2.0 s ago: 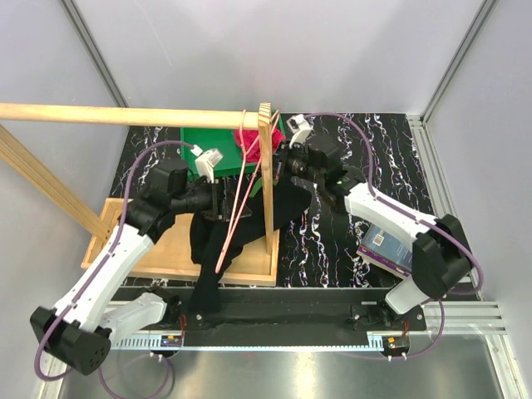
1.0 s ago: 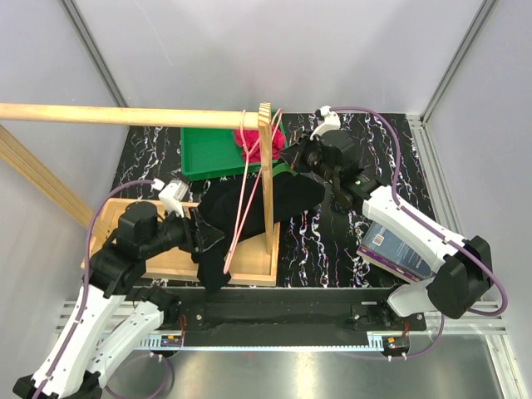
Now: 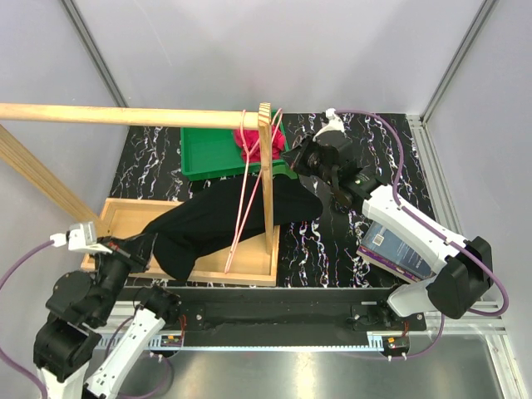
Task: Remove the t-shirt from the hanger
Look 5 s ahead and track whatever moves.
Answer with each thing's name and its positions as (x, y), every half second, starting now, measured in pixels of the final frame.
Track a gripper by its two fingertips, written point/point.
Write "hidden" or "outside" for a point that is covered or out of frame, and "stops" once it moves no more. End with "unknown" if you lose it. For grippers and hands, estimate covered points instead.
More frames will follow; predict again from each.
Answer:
black t-shirt: (231, 217) (238, 217) (239, 219) (239, 222) (240, 222) (241, 223) (242, 225) stops
green hanger: (268, 186) (268, 180) (264, 186) (261, 192) (259, 191) (257, 189) (253, 185) (248, 180) (248, 190) (241, 202) (235, 204)
robot's left gripper: (152, 231)/(152, 231) (170, 230)/(179, 231) (205, 211)/(222, 217) (226, 204)/(234, 206) (231, 209)/(233, 210) (227, 206)/(227, 206) (198, 211)/(198, 211) (198, 216)/(198, 216) (176, 204)/(197, 204) (212, 204)/(229, 207) (226, 225)/(226, 225)
robot's right gripper: (287, 155)/(287, 155) (279, 147)/(279, 147) (263, 162)/(263, 162) (261, 163)/(261, 163) (261, 162)/(261, 162) (262, 161)/(262, 161) (275, 157)/(275, 157) (276, 150)/(276, 150) (270, 147)/(270, 147) (251, 159)/(251, 159) (251, 159)/(251, 159)

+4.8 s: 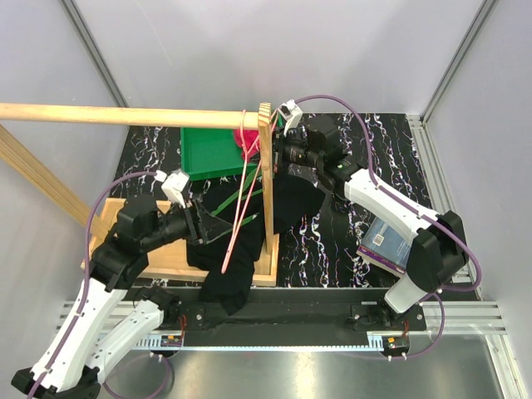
black t-shirt: (244, 226) (244, 226) (244, 228) (244, 229) (235, 228) stops
green hanger: (238, 204) (230, 204) (221, 204) (207, 200) (173, 194) (176, 196) (194, 198) (199, 198) (200, 200) (200, 203) (196, 206)
robot's left gripper: (224, 223)/(232, 225) (209, 218)/(210, 218) (193, 221)/(193, 221) (183, 220)/(183, 220) (139, 225)/(139, 225) (142, 228)/(142, 228) (166, 225)/(166, 225) (167, 225)/(167, 225) (165, 229)/(165, 229) (163, 231)/(163, 231) (156, 234)/(156, 234)
robot's right gripper: (251, 159)/(251, 159) (247, 162)/(259, 160) (249, 174)/(266, 171) (254, 180)/(269, 175) (262, 189)/(278, 184) (259, 192)/(273, 186) (251, 188)/(263, 185) (258, 186)/(265, 184) (255, 188)/(265, 187) (255, 189)/(268, 188) (263, 191)/(267, 191)

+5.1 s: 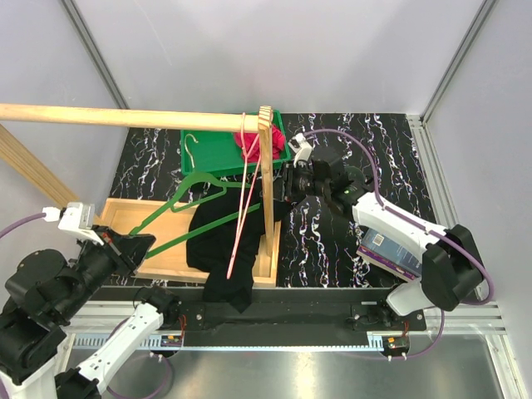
green hanger: (195, 207) (174, 209) (165, 209) (175, 209) (147, 217) (150, 219) (152, 220) (152, 214) (141, 193) (130, 167) (131, 177)
robot's left gripper: (153, 235)/(153, 235) (136, 240)/(136, 240) (128, 242)/(128, 242) (143, 238)/(143, 238) (105, 256)/(105, 256) (98, 260)/(98, 260) (113, 255)/(113, 255) (111, 253)/(111, 253) (98, 249)/(98, 249) (92, 215)/(92, 215) (87, 227)/(87, 227)
robot's right gripper: (262, 193)/(267, 193) (255, 193)/(271, 192) (249, 209)/(265, 205) (242, 191)/(242, 191) (287, 172)/(287, 172) (254, 179)/(265, 175) (243, 207)/(247, 193) (255, 183)/(255, 183) (289, 175)/(289, 175) stops

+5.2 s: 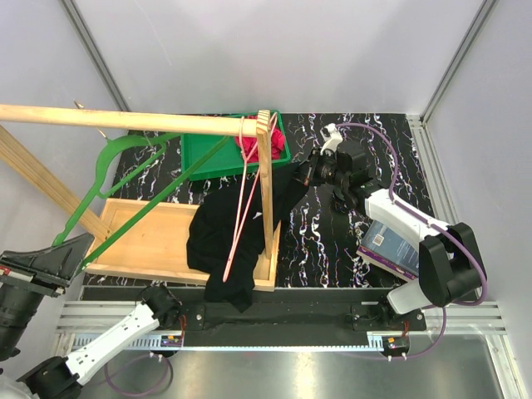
black t-shirt: (239, 227) (239, 227) (239, 227) (254, 210) (280, 206) (307, 208) (304, 218) (303, 219) (302, 217) (300, 212) (279, 174)
green hanger: (132, 183) (126, 181) (119, 180) (137, 182) (139, 183) (133, 183) (140, 183) (143, 183) (142, 183) (138, 184) (137, 184)
robot's left gripper: (90, 234)/(90, 234) (89, 242)/(89, 242) (84, 244)/(87, 247) (79, 253)/(88, 255) (85, 250)/(91, 257) (115, 245)/(127, 248) (124, 246)/(136, 248) (133, 247)/(145, 248) (152, 253)/(165, 251) (169, 256)/(182, 252) (180, 255)/(194, 251)
robot's right gripper: (290, 172)/(290, 172) (290, 172)/(290, 172) (291, 175)/(291, 175) (295, 140)/(295, 140) (330, 75)/(330, 75) (309, 150)/(309, 150) (301, 209)/(326, 213) (299, 223)/(323, 230) (303, 227)/(310, 230) (303, 216)/(303, 216) (294, 136)/(294, 136)

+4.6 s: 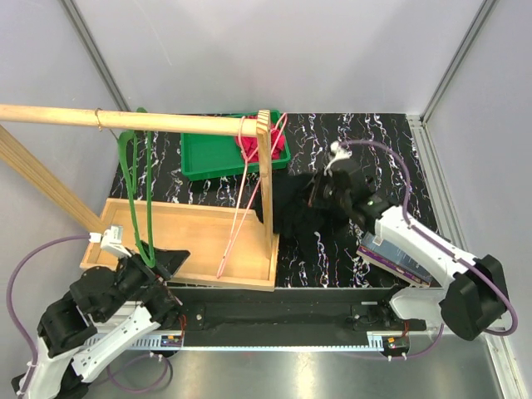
black t-shirt: (298, 207) (272, 160) (247, 120) (232, 124) (230, 133) (234, 140) (232, 147) (235, 145) (237, 144) (233, 147) (229, 149)
robot's left gripper: (174, 256)/(188, 252) (182, 256)/(196, 251) (182, 254)/(196, 249) (181, 253)/(196, 248) (181, 253)/(195, 247) (180, 253)/(194, 246) (179, 253)/(194, 246) (179, 254)/(194, 246) (179, 254)/(194, 246) (179, 254)/(194, 246) (205, 248)/(220, 242)
robot's right gripper: (301, 195)/(301, 196) (285, 121)/(285, 121) (249, 94)/(249, 94) (226, 101)/(226, 101) (215, 116)/(215, 116) (247, 129)/(247, 129) (220, 151)/(224, 152) (243, 130)/(258, 135) (268, 116)/(270, 117) (253, 145)/(255, 146) (271, 145)/(290, 151)

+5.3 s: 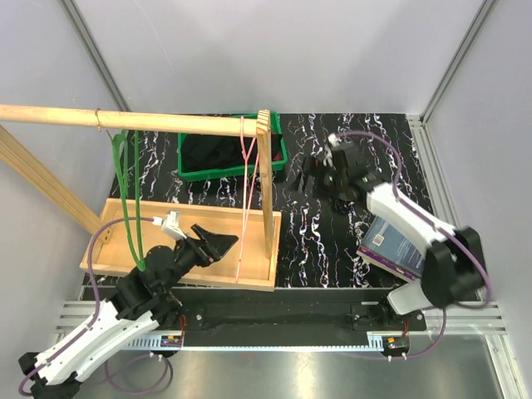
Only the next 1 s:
robot's left gripper: (225, 241)/(237, 237) (238, 249)/(243, 243) (241, 255)/(245, 248)
robot's right gripper: (289, 190)/(312, 196) (315, 241)/(328, 245) (314, 249)/(323, 258)

